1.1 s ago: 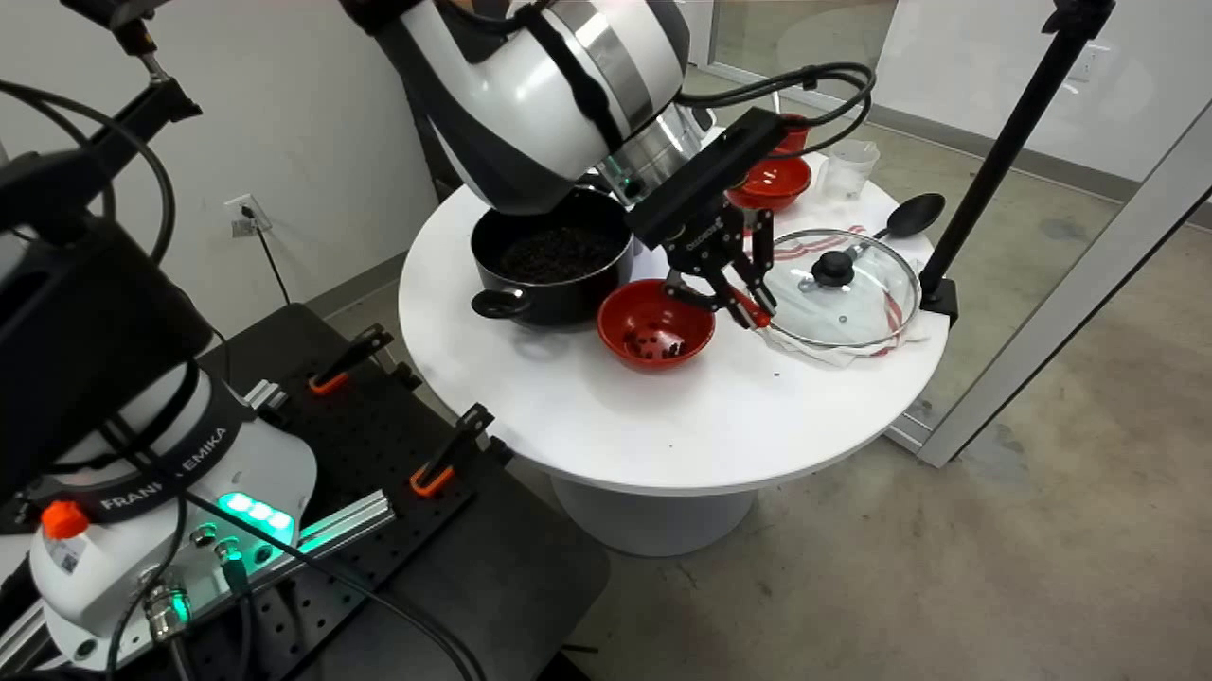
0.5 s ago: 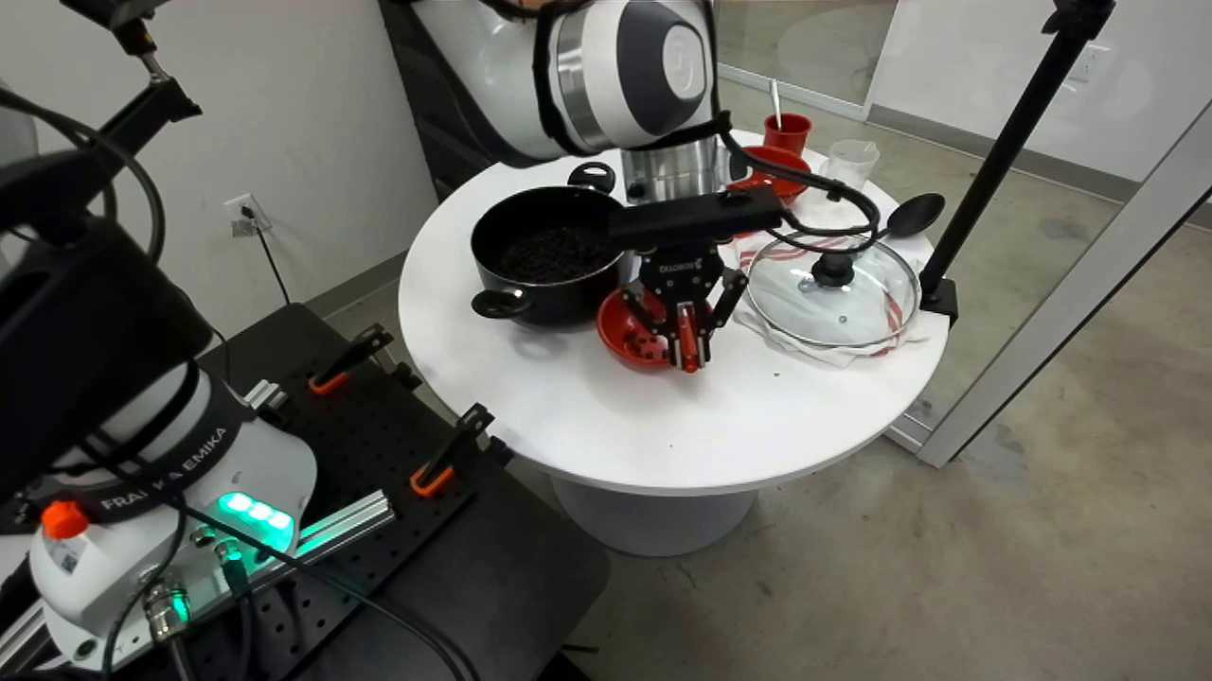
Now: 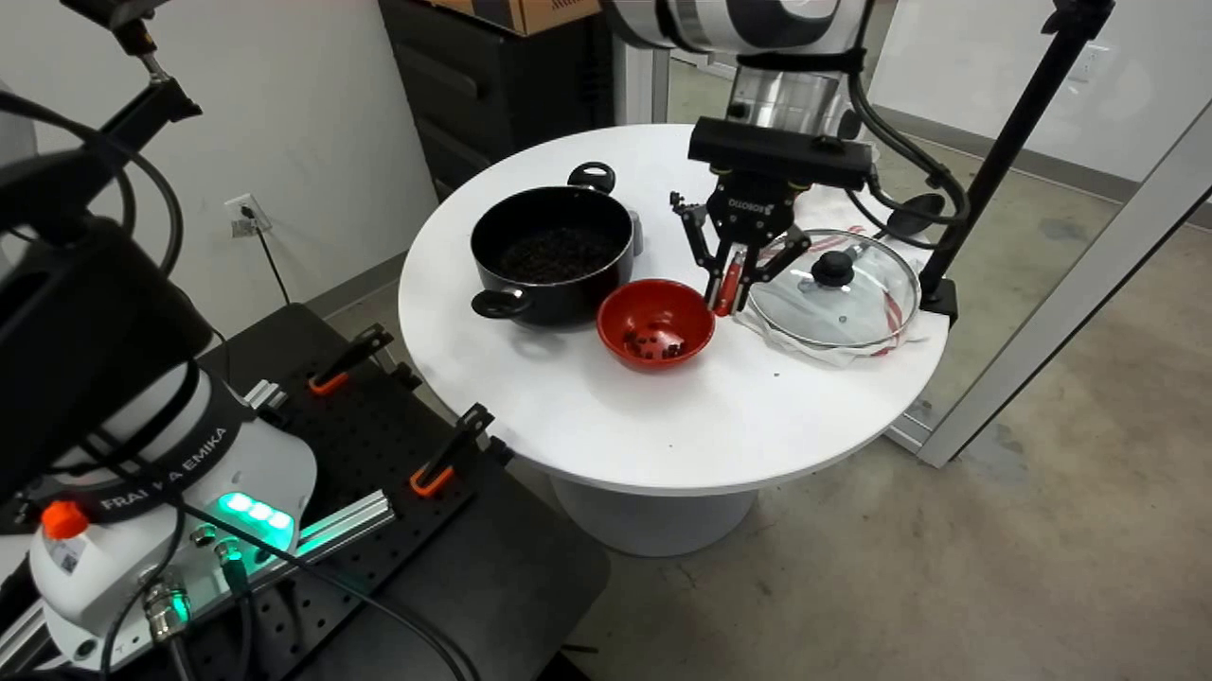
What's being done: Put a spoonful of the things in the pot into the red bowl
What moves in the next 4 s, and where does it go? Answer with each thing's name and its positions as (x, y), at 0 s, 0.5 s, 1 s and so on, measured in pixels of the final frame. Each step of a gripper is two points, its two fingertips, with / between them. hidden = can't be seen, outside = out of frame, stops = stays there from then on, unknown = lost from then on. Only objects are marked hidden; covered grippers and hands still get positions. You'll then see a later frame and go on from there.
red-handled metal spoon: (737, 263) (754, 322) (741, 351) (739, 369) stops
gripper: (735, 315)/(718, 311) (753, 376)/(736, 370) (732, 415)/(717, 409) (737, 428)/(723, 423) (741, 434)/(727, 430) (756, 421)/(707, 406) (761, 341)/(695, 327) (707, 301)/(638, 285) (695, 311)/(621, 299)

